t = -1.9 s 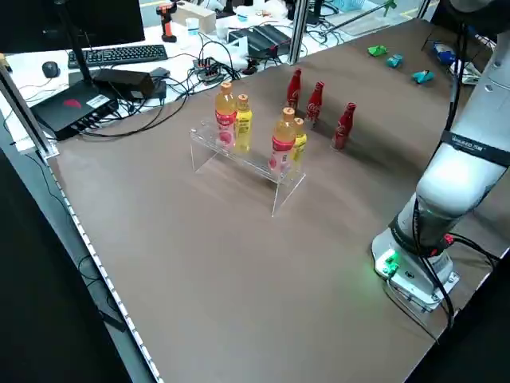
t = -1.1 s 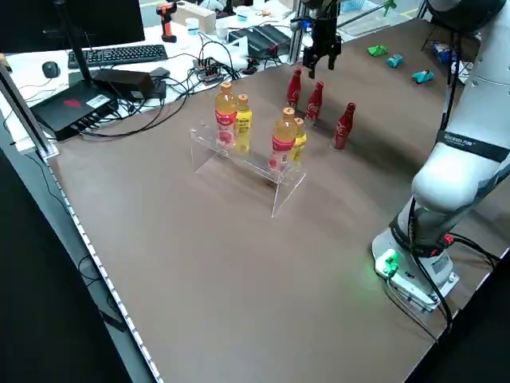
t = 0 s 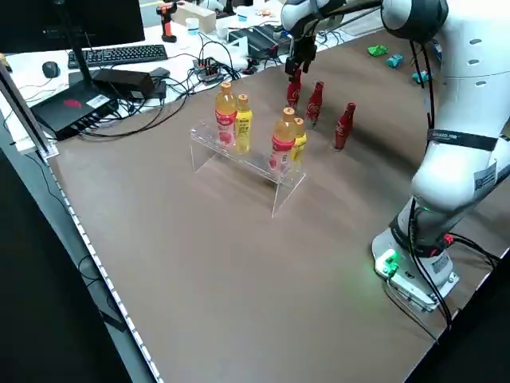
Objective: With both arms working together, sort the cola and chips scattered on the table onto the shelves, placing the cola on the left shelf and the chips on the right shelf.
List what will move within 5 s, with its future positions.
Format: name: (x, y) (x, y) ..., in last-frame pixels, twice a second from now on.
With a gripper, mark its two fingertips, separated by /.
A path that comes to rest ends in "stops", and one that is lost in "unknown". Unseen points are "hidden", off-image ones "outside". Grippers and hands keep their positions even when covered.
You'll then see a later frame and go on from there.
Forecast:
red cola bottle: (294, 89) (294, 89) (294, 89) (294, 89) (294, 89) (294, 89) (293, 88) (280, 79) (267, 73) (265, 86) (263, 99)
teal chips packet: (422, 77) (422, 77) (422, 77) (422, 77) (421, 75) (420, 73) (426, 49) hidden hidden hidden hidden
robot's left gripper: (304, 72)/(291, 81) (301, 74)/(291, 81) (300, 71)/(291, 77) (302, 72)/(293, 78) (302, 73)/(294, 78) (299, 72)/(293, 76) (296, 72)/(292, 75) (284, 57)/(279, 59) (275, 45)/(268, 45) (270, 46)/(261, 46) (273, 58)/(264, 59)
robot's right gripper: (448, 11)/(430, 11) (441, 33)/(424, 34) (429, 59)/(412, 61) (436, 66)/(419, 68) (431, 71)/(421, 72) (420, 68)/(420, 68) (427, 40)/(426, 40) outside outside outside outside

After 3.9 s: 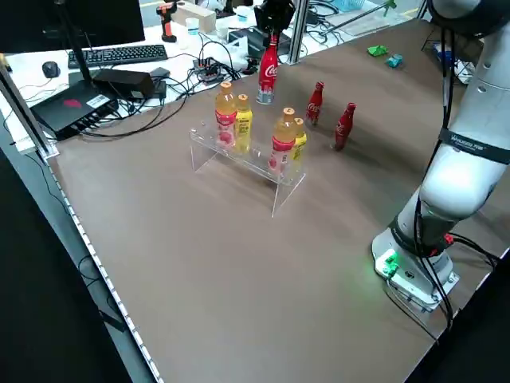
red cola bottle: (268, 71) (265, 84) (263, 97) (263, 112) (271, 131) (272, 135) (273, 138) (273, 141) stops
robot's left gripper: (274, 44)/(267, 45) (270, 46)/(261, 47) (273, 55)/(264, 57) (268, 81)/(258, 82) (277, 103)/(268, 105) (278, 105)/(269, 107) (280, 110)/(271, 113) (282, 109)/(269, 113) (285, 80)/(257, 85) (305, 51)/(283, 58) (322, 69)/(303, 75)
robot's right gripper: outside outside outside outside outside (433, 18)/(420, 19) (407, 40)/(395, 38) (401, 57)/(390, 55) (399, 61)/(390, 60) (398, 57)/(393, 56) (441, 5)/(436, 6)

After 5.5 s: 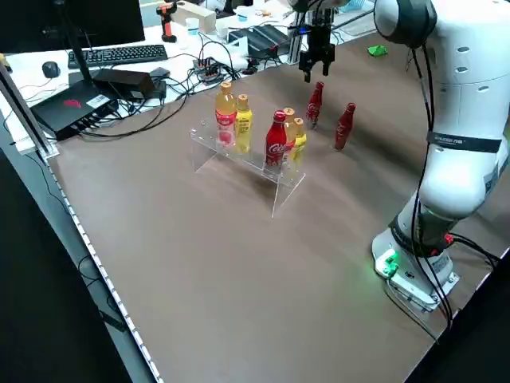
red cola bottle: (315, 105) (315, 105) (315, 105) (315, 105) (312, 104) (306, 100) (288, 86) (273, 93) (259, 103) (247, 114) (248, 125)
robot's left gripper: (324, 74)/(308, 81) (324, 78)/(311, 83) (323, 83)/(313, 88) (323, 87)/(315, 91) (322, 89)/(317, 92) (316, 83)/(311, 86) (300, 66)/(293, 67) (280, 61)/(271, 62) (271, 70)/(260, 71) (254, 91)/(243, 93) (255, 106)/(244, 108)
robot's right gripper: outside outside outside outside outside outside outside outside outside (420, 20)/(408, 19) (391, 40)/(381, 33)

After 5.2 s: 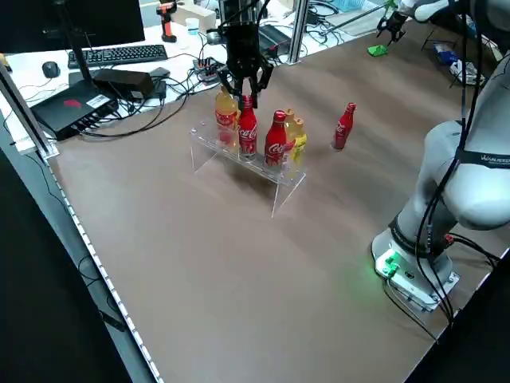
red cola bottle: (343, 128) (343, 128) (343, 128) (343, 128) (343, 128) (343, 128) (343, 128) (342, 126) (341, 125) (340, 124) (327, 107)
green chips packet: (378, 50) (378, 50) (379, 47) (382, 43) (384, 38) hidden hidden hidden hidden hidden hidden
robot's left gripper: (255, 106)/(244, 108) (266, 75)/(236, 76) (312, 60)/(288, 62) (362, 84)/(341, 89) (372, 102)/(350, 110) (365, 107)/(344, 113) (359, 109)/(341, 113) (357, 111)/(344, 114) (354, 111)/(346, 113) (351, 107)/(345, 109) (342, 82)/(335, 84)
robot's right gripper: (389, 43)/(379, 36) (386, 46)/(377, 38) (384, 49)/(375, 41) (379, 46)/(377, 45) (386, 36)/(385, 35) (432, 1)/(430, 1) outside outside outside outside outside

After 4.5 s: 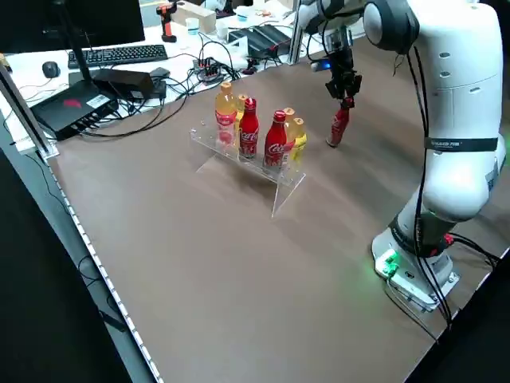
red cola bottle: (339, 124) (326, 106) (313, 89) (298, 80) (283, 73) (259, 73) (234, 74) (210, 77) (211, 93) (212, 110) (215, 112)
robot's left gripper: (351, 106)/(344, 108) (341, 80)/(334, 82) (327, 67)/(320, 69) (310, 55)/(303, 56) (293, 51)/(282, 51) (273, 40)/(261, 38) (236, 31)/(225, 27) (214, 53)/(204, 49) (211, 77)/(201, 73) (212, 89)/(202, 86) (221, 86)/(203, 81)

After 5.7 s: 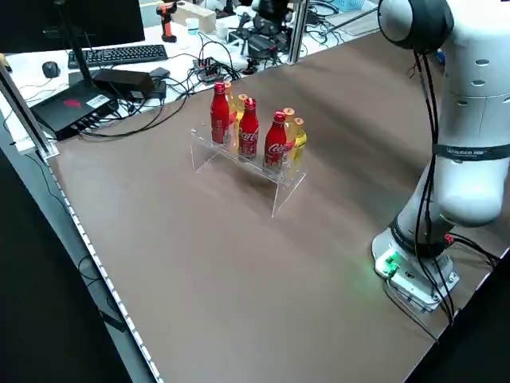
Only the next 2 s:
robot's left gripper: (276, 62)/(247, 53) (311, 43)/(286, 36) (317, 20)/(294, 23) (321, 9)/(296, 13) (321, 10)/(293, 13)

